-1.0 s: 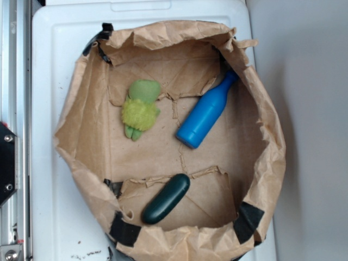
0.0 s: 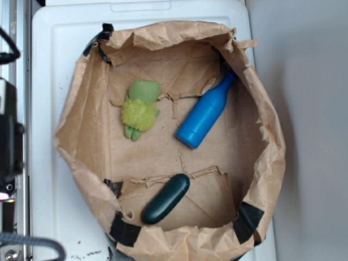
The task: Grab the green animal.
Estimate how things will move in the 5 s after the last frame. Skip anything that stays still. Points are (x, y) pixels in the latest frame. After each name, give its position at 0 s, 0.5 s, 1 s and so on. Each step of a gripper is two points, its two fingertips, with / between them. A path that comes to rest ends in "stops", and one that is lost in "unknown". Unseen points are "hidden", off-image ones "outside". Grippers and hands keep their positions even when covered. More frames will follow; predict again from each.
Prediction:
green plush animal: (140, 108) (140, 108) (140, 108) hidden hidden (140, 108) (140, 108) (136, 111) (132, 127) (129, 133) (133, 134)
blue plastic bottle: (206, 113) (206, 113) (206, 113) (206, 113) (206, 113) (206, 113) (206, 113) (214, 113) (219, 115) (211, 112) (209, 110)
robot's right gripper: outside (39, 131)/(43, 213) (104, 125)/(134, 189) (122, 99)/(157, 153) (122, 99)/(158, 153) (147, 76)/(177, 120) (149, 70)/(175, 112) (132, 66)/(155, 107) (146, 74)/(167, 107) (150, 88)/(160, 103) (137, 86)/(148, 102)

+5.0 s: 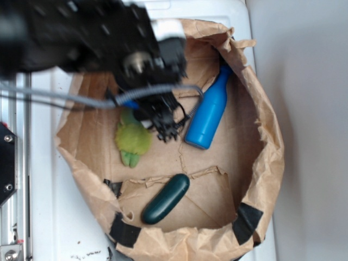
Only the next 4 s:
green plush animal: (133, 134) (133, 134) (133, 134) (133, 134) (133, 134) (133, 134) (130, 135) (118, 136) (114, 142)
robot's right gripper: (137, 86)/(148, 102) (94, 64)/(120, 109) (89, 65)/(112, 113) (107, 80)/(132, 126) (113, 87)/(139, 128) (121, 98)/(159, 126) (120, 101)/(155, 132) (125, 109)/(149, 134) (127, 115)/(148, 138)

